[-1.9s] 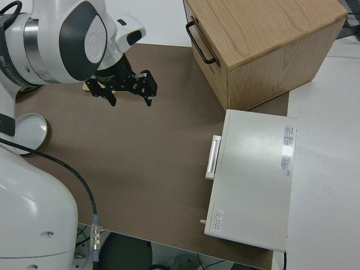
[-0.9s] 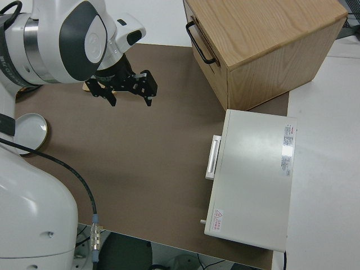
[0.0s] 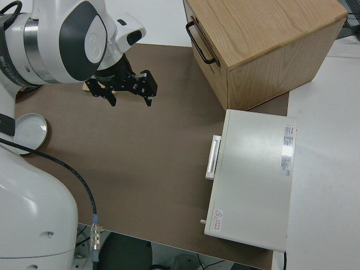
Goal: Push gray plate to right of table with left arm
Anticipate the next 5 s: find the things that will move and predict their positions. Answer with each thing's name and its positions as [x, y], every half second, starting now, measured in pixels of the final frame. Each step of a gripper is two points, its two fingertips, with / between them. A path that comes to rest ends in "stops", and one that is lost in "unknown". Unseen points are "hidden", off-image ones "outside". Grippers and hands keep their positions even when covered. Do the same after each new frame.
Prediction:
gray plate: [29, 134] [29, 134] [29, 134] [29, 134] [29, 134] [29, 134] [29, 134] [29, 134] [31, 135] [36, 138] [41, 140]
left gripper: outside outside outside outside outside outside outside [19, 140]/[20, 137] [20, 141]/[22, 138] [23, 142]/[25, 138] [26, 143]/[28, 139]

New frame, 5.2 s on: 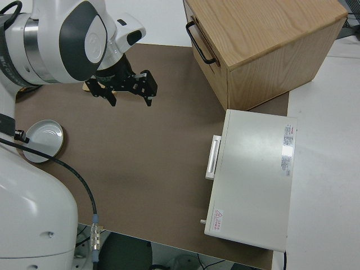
gray plate: [43, 141] [55, 144] [72, 147] [97, 152] [117, 155] [126, 155] [131, 155] stops
left gripper: [27, 143]/[29, 140] [39, 146]/[40, 143] [55, 151]/[57, 147] [79, 157]/[80, 153] [98, 160]/[99, 156] [107, 158]/[108, 154] [100, 152]/[104, 149] [73, 141]/[84, 138] [46, 129]/[64, 128] outside outside

